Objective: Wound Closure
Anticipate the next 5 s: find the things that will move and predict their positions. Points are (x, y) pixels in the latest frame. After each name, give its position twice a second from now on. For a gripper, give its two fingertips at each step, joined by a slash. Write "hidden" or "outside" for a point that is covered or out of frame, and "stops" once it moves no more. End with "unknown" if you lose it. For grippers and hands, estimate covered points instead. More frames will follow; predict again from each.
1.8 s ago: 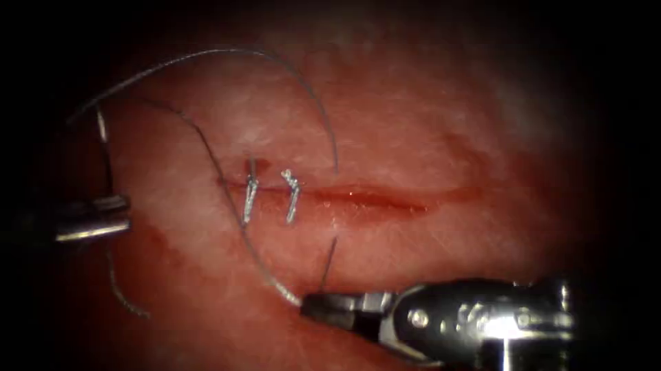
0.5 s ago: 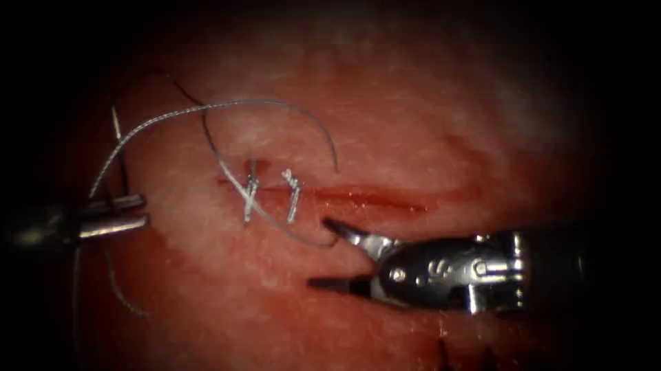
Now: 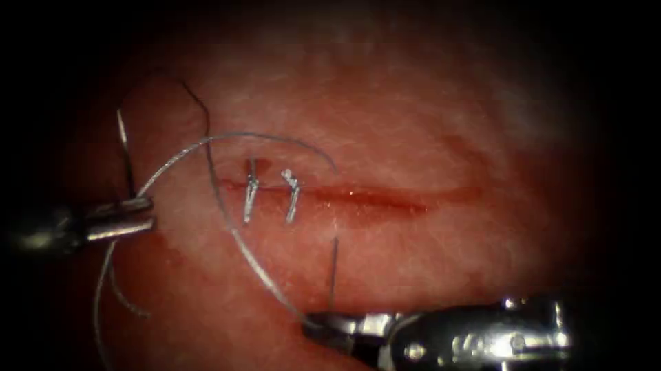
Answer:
grey braided suture thread: (201, 202) (198, 222) (194, 224) (194, 222) (191, 215) (188, 205) (184, 195) (199, 189) (260, 178) (244, 169) (244, 169)
right gripper: (305, 318)/(304, 330) (276, 302)/(268, 370) (352, 244)/(332, 320) (327, 222)/(313, 275) (319, 259)/(317, 274) (330, 239)/(321, 274) (341, 219)/(325, 273) (327, 260)/(326, 272) (313, 330)/(309, 353) (353, 263)/(336, 337) (334, 210)/(318, 275)

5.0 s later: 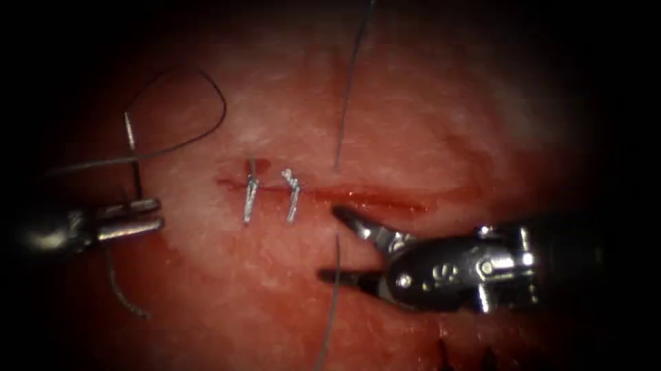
curved suture needle: (135, 169) (135, 169) (135, 169) (134, 170) (150, 137) (180, 133) (179, 161) (178, 188) (168, 200) stops
grey braided suture thread: (244, 169) (244, 169) (237, 177) (230, 185) (236, 172) (242, 178) (241, 180) (241, 181) (227, 177) stops
left gripper: (158, 204)/(163, 224) (158, 204)/(163, 224) (158, 205)/(163, 225) (156, 205)/(161, 225) (174, 165)/(179, 183) (166, 96)/(182, 176) (180, 113)/(196, 200) (194, 130)/(211, 223) (191, 127)/(210, 218) (192, 130)/(211, 220) (196, 136)/(217, 224)
right gripper: (334, 210)/(318, 275) (317, 280)/(316, 292) outside (317, 315)/(310, 370) (371, 254)/(352, 323) (398, 204)/(373, 274) (373, 154)/(348, 208) (349, 105)/(324, 142) (320, 121)/(318, 129) (326, 111)/(317, 130) (339, 103)/(319, 136)

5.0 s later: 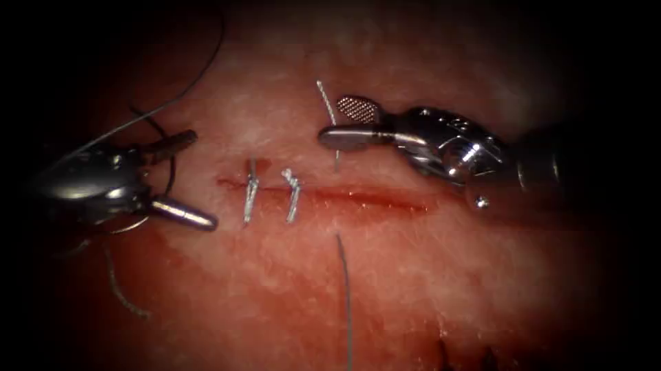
curved suture needle: (168, 200) (166, 200) (169, 198) (182, 197) (195, 201) (192, 208) (188, 219) stops
grey braided suture thread: (227, 177) (227, 177) (230, 174) (251, 179) (285, 193) (309, 200) (314, 204) (278, 203) (270, 197) stops
left gripper: (196, 136)/(217, 225) (200, 141)/(221, 227) (245, 209)/(249, 289) (328, 281)/(315, 358) (387, 289)/(377, 360) (404, 322)/(393, 370) outside (368, 312)/(364, 328) (357, 297)/(354, 312) (350, 284)/(347, 301) (350, 277)/(337, 326)
right gripper: (339, 103)/(319, 136) (324, 109)/(316, 127) (339, 107)/(332, 128) (374, 108)/(361, 143) (388, 121)/(376, 157) (389, 121)/(375, 158) (396, 130)/(385, 170) (417, 165)/(411, 216) (355, 199)/(352, 271) (294, 209)/(301, 284) (291, 235)/(293, 257)

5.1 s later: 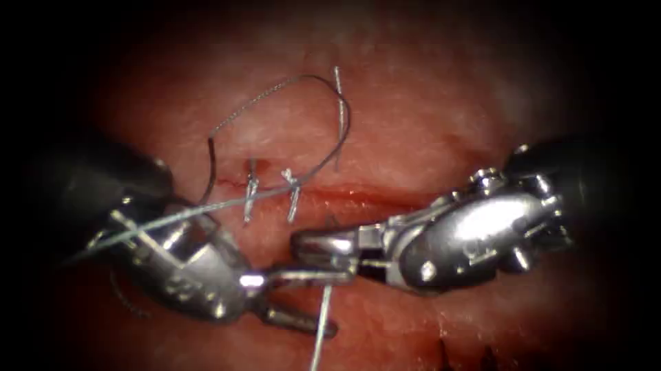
curved suture needle: (189, 220) (192, 223) (192, 223) (192, 223) (192, 225) (193, 228) (193, 232) (187, 236) (183, 240) stops
grey braided suture thread: (266, 194) (289, 202) (303, 199) (325, 202) (333, 206) (332, 211) (332, 216) (296, 208) (268, 201) (261, 192) (267, 197)
left gripper: (350, 276)/(336, 330) (396, 271)/(362, 370) (397, 252)/(362, 356) (436, 264)/(407, 347) (449, 281)/(428, 344) (442, 303)/(430, 341) (435, 326)/(432, 337) (357, 319)/(354, 333) (294, 317)/(292, 332) (292, 305)/(289, 321) (326, 282)/(324, 297)
right gripper: (292, 239)/(293, 253) (345, 209)/(344, 222) (350, 157)/(349, 167) (340, 135)/(339, 145) (341, 135)/(340, 145) (347, 138)/(346, 147) (354, 140)/(353, 149) (416, 149)/(417, 194) (470, 153)/(472, 195) (374, 145)/(373, 156) (314, 176)/(313, 187)

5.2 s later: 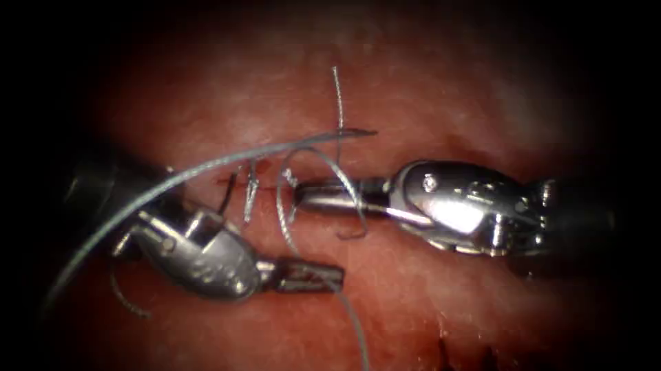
grey braided suture thread: (272, 201) (282, 207) (286, 211) (277, 207) (280, 194) (274, 195) (276, 203) (280, 214) (286, 224) stops
left gripper: (344, 272)/(342, 286) (375, 288)/(373, 300) (390, 329)/(386, 345) (333, 300)/(328, 317) (315, 238)/(309, 255) (304, 206)/(299, 221) (302, 206)/(296, 220) (300, 210)/(295, 223) (298, 212)/(292, 224) (294, 215)/(289, 227) (296, 201)/(291, 214)
right gripper: (296, 192)/(296, 203) (260, 202)/(259, 214) (254, 161)/(237, 225) (288, 197)/(276, 263) (284, 223)/(286, 295) (290, 238)/(294, 306) (291, 250)/(300, 314) (293, 251)/(305, 312) (298, 237)/(311, 297) (301, 229)/(312, 288) (298, 236)/(308, 294)

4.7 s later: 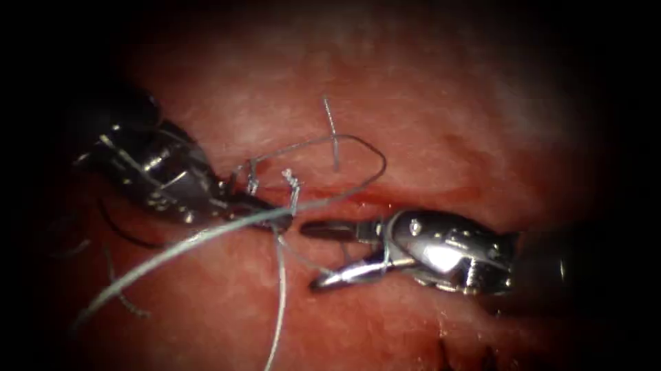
grey braided suture thread: (282, 225) (288, 227) (293, 229) (305, 234) (315, 236) (317, 232) (320, 228) (322, 226) (324, 223) (326, 218) (324, 202)
left gripper: (292, 216)/(287, 229) (299, 191)/(294, 204) (307, 189)/(303, 202) (312, 205)/(308, 217) (313, 218)/(309, 230) (324, 229)/(320, 242) (332, 236)/(329, 250) (332, 226)/(329, 240) (331, 216)/(328, 230) (330, 208)/(327, 223) outside
right gripper: (301, 228)/(311, 285) (296, 241)/(306, 300) (290, 244)/(301, 304) (299, 228)/(314, 289) (305, 208)/(308, 265) (318, 186)/(315, 240) (328, 166)/(320, 215) (324, 159)/(316, 193) (319, 151)/(313, 171) (317, 151)/(312, 161) (325, 186)/(318, 195)

